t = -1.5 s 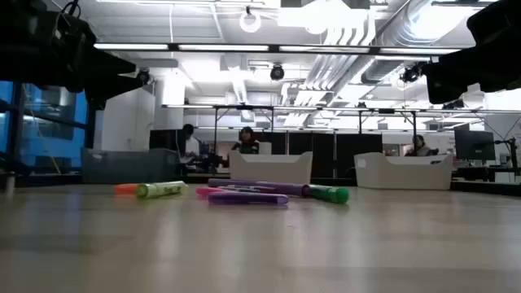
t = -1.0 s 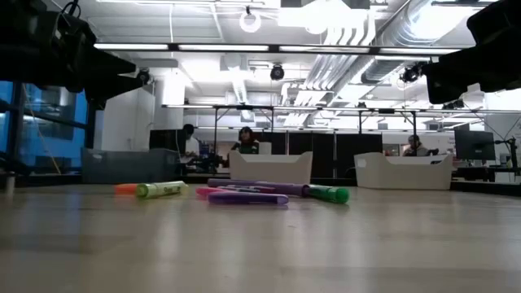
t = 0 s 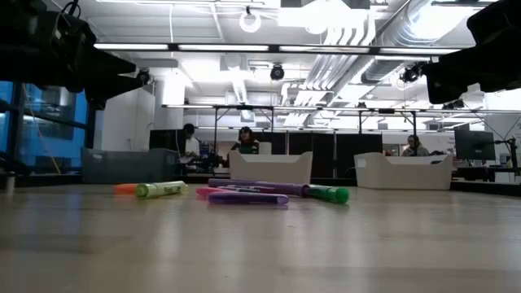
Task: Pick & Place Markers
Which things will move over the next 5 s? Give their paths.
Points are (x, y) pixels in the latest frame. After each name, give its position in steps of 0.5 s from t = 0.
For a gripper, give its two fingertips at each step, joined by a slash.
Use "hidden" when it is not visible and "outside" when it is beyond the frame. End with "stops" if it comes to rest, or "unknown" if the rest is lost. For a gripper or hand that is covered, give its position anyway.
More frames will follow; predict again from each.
robot's right gripper: (439, 63)/(426, 70) (439, 64)/(426, 70) (439, 64)/(426, 70) (439, 64)/(426, 70) (439, 64)/(426, 70) (439, 64)/(426, 70) (438, 64)/(426, 69) (437, 64)/(425, 71) (428, 67)/(418, 74) (423, 67)/(415, 74) (397, 65)/(394, 70)

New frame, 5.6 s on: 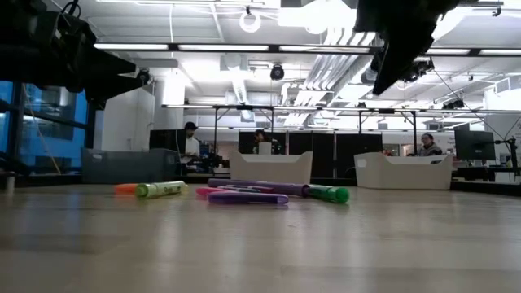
robot's right gripper: (379, 90)/(376, 96) (355, 144)/(350, 146) (330, 161)/(327, 161) (327, 158)/(327, 159) (313, 174)/(312, 173) (316, 183)/(314, 182) (316, 190)/(315, 189) (316, 191)/(316, 189) (315, 186)/(316, 183) (317, 186)/(319, 184) (315, 191)/(319, 188)

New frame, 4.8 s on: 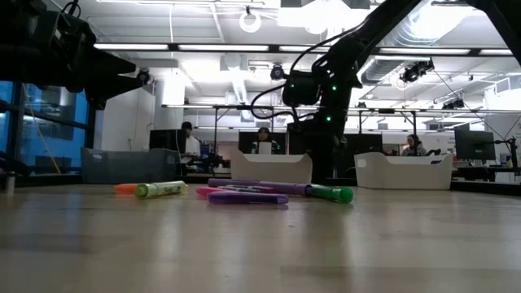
white marker with red cap: hidden hidden hidden hidden hidden hidden hidden (292, 162) (339, 138) (390, 122) (396, 136)
thick purple marker: (284, 189) (284, 189) (284, 189) (284, 189) (284, 189) (282, 189) (277, 189) (273, 190) (275, 190) (283, 189) (285, 189)
robot's right gripper: (315, 185)/(319, 182) (313, 194)/(316, 191) (312, 195)/(314, 196) (308, 198)/(308, 197) (303, 197)/(302, 196) (301, 196)/(302, 196) (302, 193)/(302, 193) (317, 164)/(318, 164) (366, 135)/(366, 135) (411, 118)/(412, 118) (423, 131)/(423, 130)

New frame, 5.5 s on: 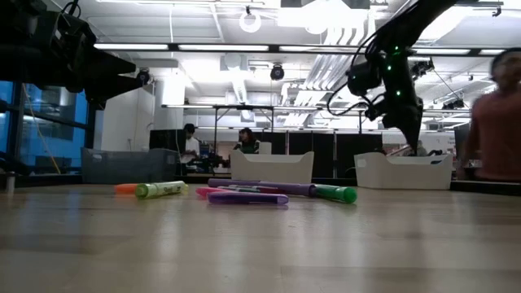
green marker: (333, 193) (331, 193) (329, 193) (329, 193) (329, 193) (329, 193) (329, 193) (331, 193) (334, 193) (337, 190) (348, 177)
robot's right gripper: (416, 147)/(416, 147) (414, 150)/(414, 149) (404, 141)/(405, 139) (389, 124)/(391, 125) (387, 119)/(390, 121) (381, 136)/(386, 137) (346, 172)/(355, 175) (324, 189)/(344, 196) (335, 211)/(355, 211) (355, 214)/(365, 212) (366, 214)/(370, 213)

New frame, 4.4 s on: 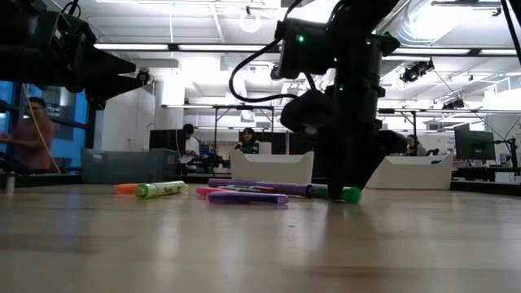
green marker: (335, 193) (346, 180) (356, 167) (358, 147) (330, 106) (306, 93) (272, 102) (268, 124) (268, 142) hidden hidden
robot's right gripper: (351, 213)/(363, 212) (366, 213)/(369, 213) (385, 198)/(388, 197) (369, 149)/(373, 150) (335, 111)/(339, 113) (313, 101)/(315, 101) (283, 110)/(284, 109) (280, 130)/(280, 129) (283, 149)/(282, 147) (283, 150)/(281, 148) (285, 148)/(283, 144)

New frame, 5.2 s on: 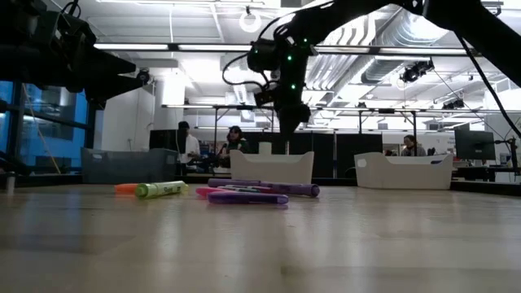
robot's right gripper: (285, 140)/(284, 136) (284, 125)/(287, 125) (293, 133)/(299, 135) (292, 171)/(300, 172) (287, 178)/(300, 179) (284, 182)/(296, 182) (286, 194)/(298, 194) (294, 199)/(307, 198) (303, 200)/(314, 197) (309, 200)/(314, 199) (309, 194)/(312, 193)

